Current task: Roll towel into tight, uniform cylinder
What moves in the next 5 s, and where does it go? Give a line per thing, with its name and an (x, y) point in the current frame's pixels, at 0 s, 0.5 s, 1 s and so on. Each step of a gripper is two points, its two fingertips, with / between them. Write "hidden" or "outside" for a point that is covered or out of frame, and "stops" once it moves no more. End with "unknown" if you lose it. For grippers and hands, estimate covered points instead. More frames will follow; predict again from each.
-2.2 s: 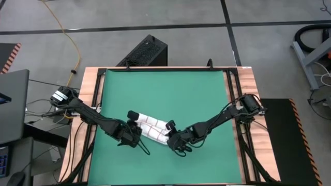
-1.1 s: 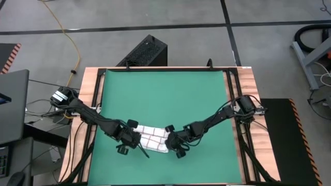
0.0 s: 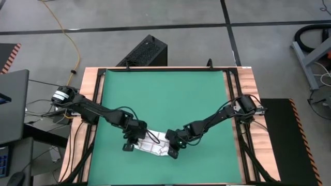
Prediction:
white checkered towel: (155, 143) (159, 142) (160, 142) (161, 142) (162, 141) (164, 141) (168, 144) (169, 144) (169, 144) (170, 144) (173, 144)
robot's left gripper: (139, 144)/(138, 145) (140, 143)/(140, 144) (144, 141)/(144, 142) (141, 140)/(139, 144) (147, 142)/(144, 146) (147, 136)/(146, 140) (146, 135)/(145, 140) (157, 139)/(155, 142) (158, 139)/(156, 142) (159, 139)/(158, 141) (158, 138)/(157, 139)
robot's right gripper: (170, 150)/(170, 149) (175, 152)/(175, 151) (178, 151)/(178, 150) (178, 151)/(179, 150) (178, 152)/(179, 150) (179, 154)/(180, 151) (184, 162)/(183, 153) (184, 161)/(184, 152) (184, 160)/(184, 151) (184, 161)/(184, 152) (192, 166)/(192, 156)

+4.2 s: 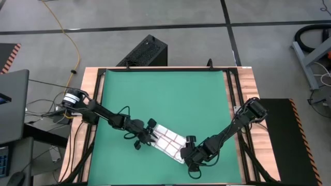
white checkered towel: (169, 144) (171, 144) (173, 144) (174, 144) (174, 144) (174, 143) (173, 142) (173, 141) (173, 140) (173, 140) (177, 137)
robot's left gripper: (158, 138)/(156, 141) (158, 138)/(157, 140) (158, 138)/(157, 139) (157, 138)/(157, 140) (157, 139)/(157, 141) (157, 139)/(156, 141) (157, 140)/(156, 141) (156, 141)/(156, 143) (155, 144)/(154, 146) (154, 145)/(154, 147) (153, 147)/(153, 148)
robot's right gripper: (184, 160)/(184, 151) (188, 162)/(187, 153) (196, 167)/(196, 158) (187, 169)/(186, 159) (185, 168)/(183, 159) (186, 164)/(185, 156) (188, 156)/(187, 149) (188, 150)/(188, 149) (189, 150)/(189, 149) (189, 148)/(190, 147) (197, 141)/(198, 140)

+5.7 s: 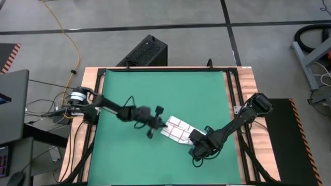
white checkered towel: (183, 132) (183, 132) (183, 132) (179, 135) (176, 137) (173, 139) (173, 139) (173, 139) (172, 140) stops
robot's left gripper: (168, 129)/(168, 129) (176, 121)/(176, 121) (166, 124)/(166, 124) (165, 131)/(165, 131) (162, 136)/(162, 136) (150, 129)/(150, 129) (158, 132)/(158, 132) (163, 138)/(163, 138) (159, 136)/(159, 136) (157, 138)/(157, 138) (155, 143)/(155, 143)
robot's right gripper: (195, 142)/(196, 141) (195, 144)/(196, 142) (196, 145)/(197, 144) (192, 150)/(193, 149) (194, 150)/(195, 148) (188, 147)/(188, 146) (188, 146)/(188, 145) (188, 146)/(188, 145) (188, 150)/(188, 148) (184, 147)/(184, 146) (185, 138)/(185, 137)

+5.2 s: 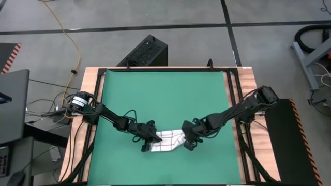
white checkered towel: (169, 140) (169, 138) (169, 137) (169, 136) (169, 136) (168, 135) (168, 134) (167, 134) stops
robot's left gripper: (155, 143)/(155, 143) (155, 143)/(155, 143) (155, 143)/(155, 143) (155, 145)/(155, 145) (153, 144)/(153, 144) (151, 135)/(151, 135) (162, 145)/(162, 145) (159, 136)/(159, 136) (153, 136)/(153, 136) stops
robot's right gripper: (183, 138)/(184, 137) (186, 132)/(187, 131) (186, 128)/(187, 127) (186, 125)/(186, 124) (184, 128)/(185, 127) (183, 128)/(184, 127) (183, 128)/(184, 127) (183, 128)/(184, 127) (182, 129)/(183, 127) (184, 126)/(186, 121) (180, 123)/(180, 119)

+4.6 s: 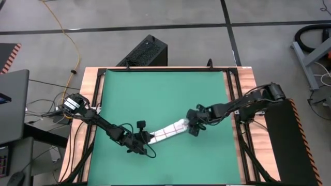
robot's left gripper: (152, 136)/(152, 136) (152, 136)/(152, 136) (152, 136)/(152, 136) (148, 127)/(148, 127) (147, 125)/(147, 125) (159, 130)/(159, 130) (159, 131)/(159, 131) (154, 130)/(154, 130) (155, 129)/(155, 129) (156, 125)/(156, 125) (153, 123)/(153, 123)
robot's right gripper: (186, 124)/(188, 119) (177, 125)/(177, 122) (170, 128)/(170, 128) (170, 130)/(170, 130) stops

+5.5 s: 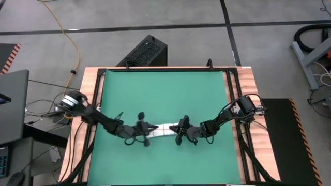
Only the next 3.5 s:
robot's left gripper: (158, 126)/(158, 126) (166, 131)/(166, 131) (163, 131)/(163, 131) (167, 127)/(167, 127) (167, 126)/(167, 126) (165, 128)/(165, 128) stops
robot's right gripper: (172, 129)/(172, 129) (172, 129)/(172, 129) (172, 130)/(172, 129) (172, 130)/(172, 129) (172, 130)/(172, 129) (170, 127)/(171, 126) stops

